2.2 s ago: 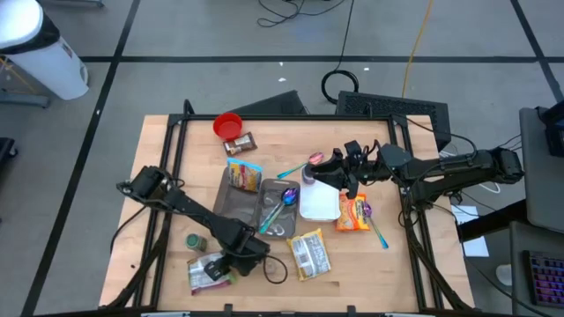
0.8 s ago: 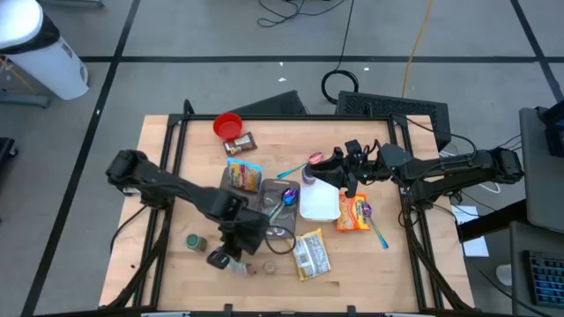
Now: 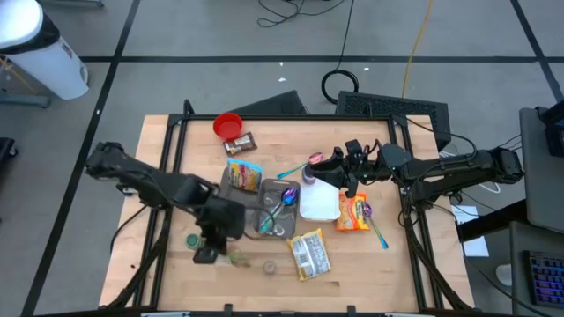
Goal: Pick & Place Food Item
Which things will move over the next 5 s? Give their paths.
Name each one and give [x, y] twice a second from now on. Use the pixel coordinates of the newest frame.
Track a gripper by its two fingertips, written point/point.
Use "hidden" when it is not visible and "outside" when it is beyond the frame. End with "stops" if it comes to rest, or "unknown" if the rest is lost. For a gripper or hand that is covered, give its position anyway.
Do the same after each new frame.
pink ramen noodle packet: [227, 257] [220, 232] [226, 207] [229, 190] [231, 185] [233, 181] [238, 179] [246, 180] [254, 181] [256, 178] [259, 174]
robot's left gripper: [225, 256]/[225, 256] [221, 223]/[221, 223] [223, 197]/[223, 197] [225, 184]/[225, 184] [231, 183]/[231, 183] [229, 179]/[229, 180] [236, 174]/[236, 174] [250, 175]/[250, 175] [257, 175]/[257, 175] [262, 169]/[262, 169] [268, 163]/[267, 163]
robot's right gripper: [312, 173]/[310, 167] [312, 171]/[311, 165] [311, 167]/[311, 161] [311, 165]/[311, 159] [311, 161]/[311, 155] [310, 161]/[311, 155] [284, 171]/[285, 162] [271, 170]/[273, 162] [271, 169]/[272, 161] [271, 174]/[272, 166] [271, 179]/[272, 170]

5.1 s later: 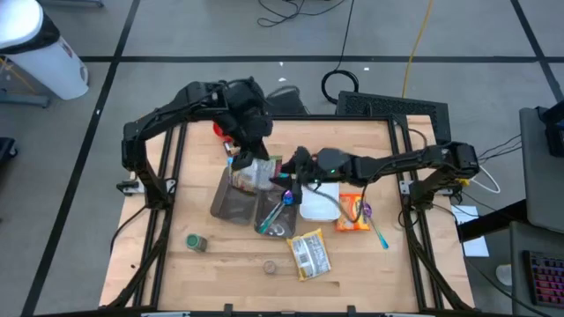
robot's right gripper: [270, 179]/[271, 171] [266, 179]/[268, 172] [265, 178]/[266, 170] [265, 177]/[265, 174] [265, 178]/[265, 174] [265, 174]/[265, 166] [266, 167]/[266, 160] [266, 170]/[266, 162] [271, 157]/[271, 150] stops

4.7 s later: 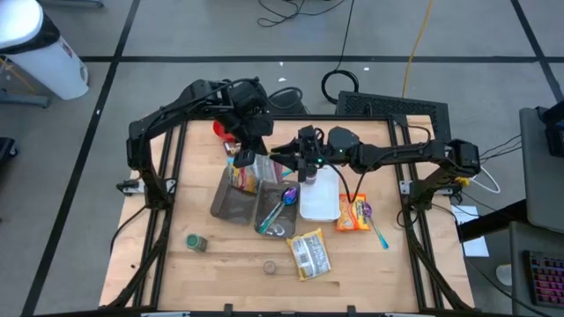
pink ramen noodle packet: [262, 169] [269, 164] [276, 158] [283, 153] [307, 134] [327, 107] [353, 83] [363, 65] [356, 60] [357, 52] [354, 50]
robot's left gripper: [267, 154]/[267, 154] [267, 154]/[267, 154] [267, 149]/[266, 150] [267, 130]/[267, 131] [287, 94]/[292, 96] [317, 104]/[324, 108] [328, 101]/[335, 106] [334, 101]/[341, 111] [322, 86]/[327, 97] [334, 78]/[337, 88] [342, 72]/[347, 82]
robot's right gripper: [270, 156]/[271, 151] [271, 154]/[271, 153] [271, 152]/[271, 152] [284, 144]/[284, 143] [314, 119]/[314, 119] [337, 91]/[337, 91] [362, 66]/[362, 66] [374, 50]/[374, 50] [373, 41]/[373, 41] [380, 27]/[380, 27] [372, 30]/[372, 30]

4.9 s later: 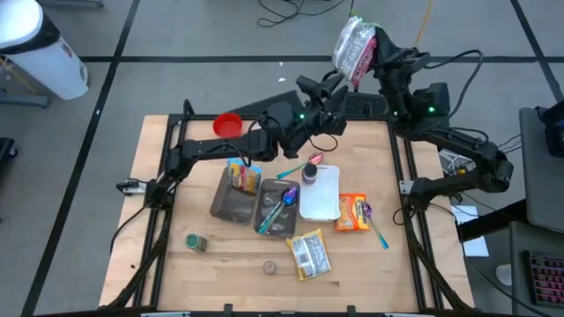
pink ramen noodle packet: [355, 50] [350, 50] [346, 49] [347, 48] [347, 48] [347, 51] [320, 76] [273, 75] [262, 91] [261, 113] [248, 147]
robot's left gripper: [342, 73]/[347, 84] [330, 61]/[336, 71] [328, 59]/[334, 68] [332, 65]/[332, 65] [330, 64]/[330, 64] [327, 69]/[327, 69] [308, 61]/[308, 61] [260, 52]/[260, 52] [232, 52]/[232, 52] [249, 92]/[249, 92] [237, 132]/[237, 132]
robot's right gripper: [376, 28]/[376, 28] [364, 34]/[364, 34] [368, 31]/[368, 31] [372, 30]/[372, 30] [372, 30]/[372, 30] [378, 29]/[372, 30] [384, 26]/[369, 29] [379, 30]/[364, 32] [373, 32]/[359, 34] [359, 39]/[347, 42] [330, 64]/[324, 62]

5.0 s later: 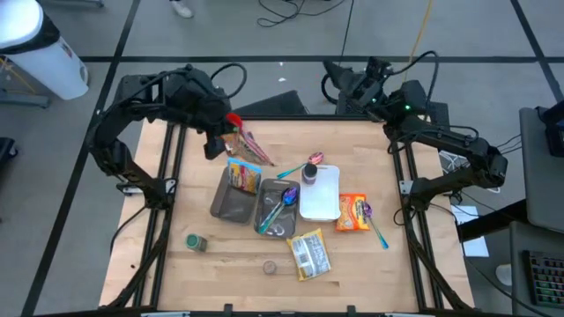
pink ramen noodle packet: [248, 147] [249, 168] [241, 180] [237, 182] [241, 180] [252, 179] [260, 177] [261, 177] [263, 172] [268, 155] [271, 148]
robot's left gripper: [237, 132]/[237, 132] [234, 159]/[234, 159] [226, 176]/[226, 176] [222, 182]/[222, 182] [228, 179]/[228, 179] [252, 173]/[252, 173] [258, 171]/[258, 171] [258, 173]/[258, 173] [258, 170]/[259, 172] [255, 152]/[258, 160] [267, 139]/[269, 147]
robot's right gripper: [330, 64]/[324, 62] [312, 87]/[310, 82] [309, 94]/[307, 89] [303, 124]/[302, 117] [284, 177]/[281, 165] [271, 171]/[270, 160] [271, 172]/[271, 162] [272, 167]/[272, 167] [270, 163]/[270, 163] [273, 146]/[273, 146] [275, 140]/[275, 140]

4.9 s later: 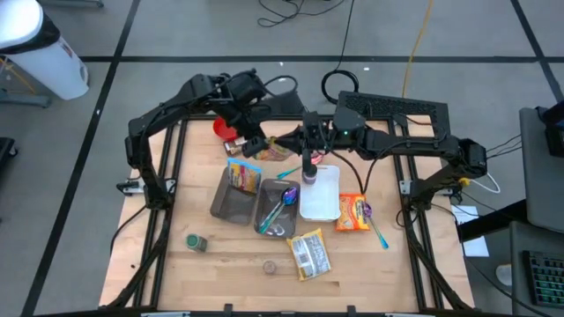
pink ramen noodle packet: [271, 149] [271, 146] [271, 146] [272, 147] [269, 147] [267, 134] [269, 114] [271, 101] [247, 105] [243, 131] [239, 157]
robot's left gripper: [266, 140]/[268, 148] [261, 141]/[263, 148] [263, 141]/[263, 145] [262, 144]/[262, 144] [255, 144]/[255, 144] [239, 137]/[239, 137] [258, 98]/[258, 98] [246, 99]/[246, 99] [228, 110]/[228, 110] [212, 159]/[212, 159] [207, 177]/[207, 177]
robot's right gripper: [275, 140]/[275, 140] [275, 137]/[275, 137] [275, 137]/[275, 137] [275, 137]/[275, 137] [278, 136]/[277, 130] [282, 132]/[281, 125] [286, 128]/[285, 120] [314, 110]/[314, 101] stops

